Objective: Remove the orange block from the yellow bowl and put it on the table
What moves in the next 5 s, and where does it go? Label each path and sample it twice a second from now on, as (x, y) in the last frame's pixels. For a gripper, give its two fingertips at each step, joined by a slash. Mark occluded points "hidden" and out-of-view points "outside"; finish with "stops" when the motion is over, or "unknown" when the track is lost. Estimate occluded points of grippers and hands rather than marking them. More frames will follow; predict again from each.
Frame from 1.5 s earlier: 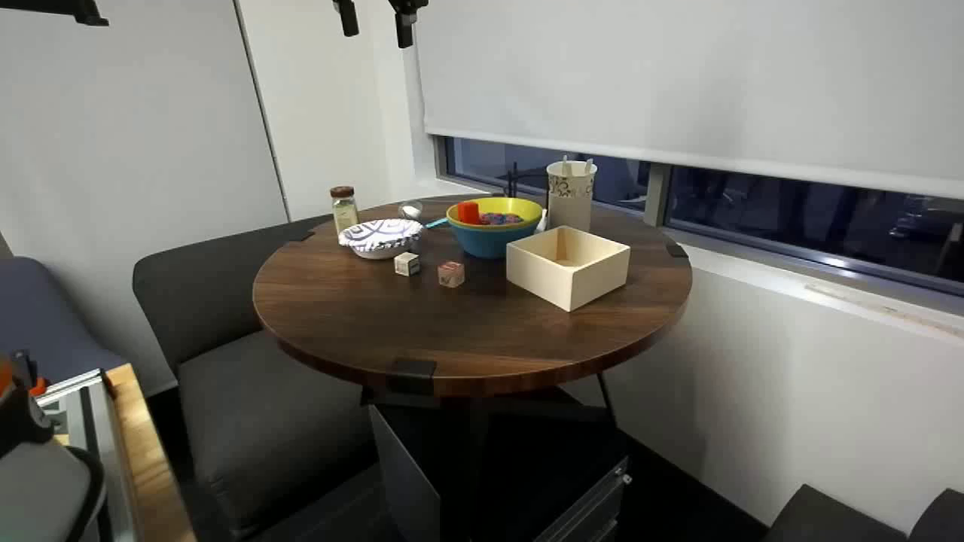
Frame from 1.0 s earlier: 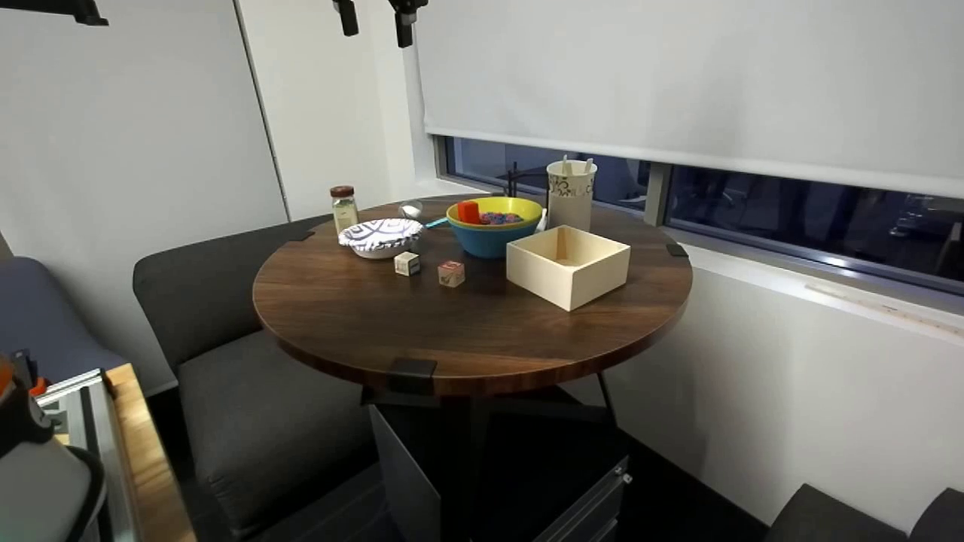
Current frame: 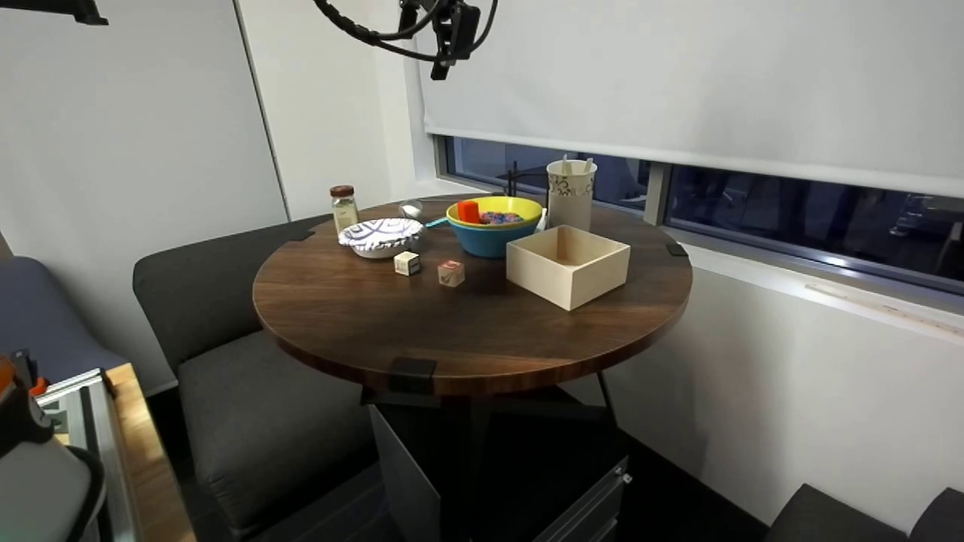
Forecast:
gripper: (437, 79)/(405, 41) (446, 111)/(429, 81) (452, 145)/(435, 117) (476, 178)/(454, 156) (481, 193)/(460, 176) (482, 204)/(462, 191) (484, 211)/(465, 197) (483, 218)/(468, 208) (478, 223)/(467, 216) (473, 222)/(466, 217) (472, 211)/(465, 207)

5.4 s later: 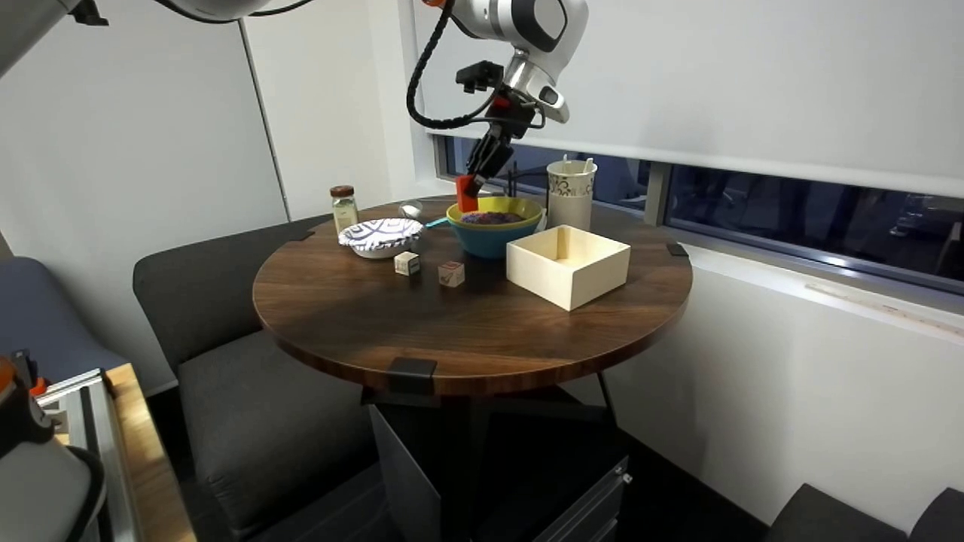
orange rectangular block: (467, 193) (468, 183) (464, 148) (465, 107) (464, 104) (443, 108) (430, 132) (423, 164) (412, 193) (401, 222) (420, 238)
gripper: (470, 197)/(465, 194) (470, 186)/(469, 186) (466, 144)/(469, 150) (467, 102)/(466, 108) (462, 101)/(462, 107) (445, 98)/(450, 107) (426, 125)/(435, 132) (416, 176)/(426, 176) (385, 224)/(398, 222) (389, 224)/(402, 222) (415, 238)/(427, 237)

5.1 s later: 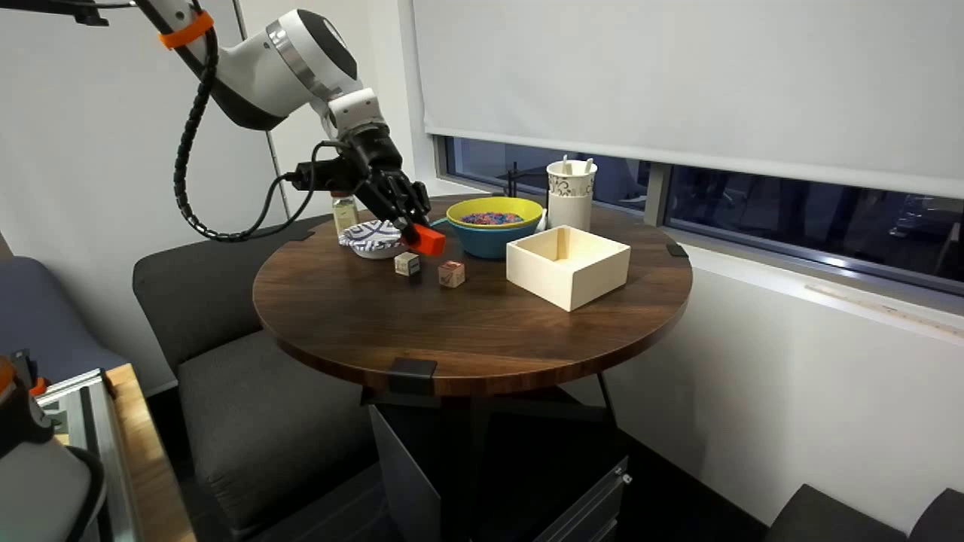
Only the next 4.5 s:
orange rectangular block: (423, 239) (432, 243) (429, 247) (428, 250) (428, 253) (421, 265) (414, 277) stops
gripper: (418, 239)/(430, 237) (429, 243)/(440, 241) (427, 246)/(437, 244) (425, 252)/(435, 250) (424, 253)/(435, 252) (423, 254)/(434, 253) (417, 249)/(440, 247) (400, 232)/(432, 234) (392, 208)/(415, 203) (421, 156)/(425, 139)

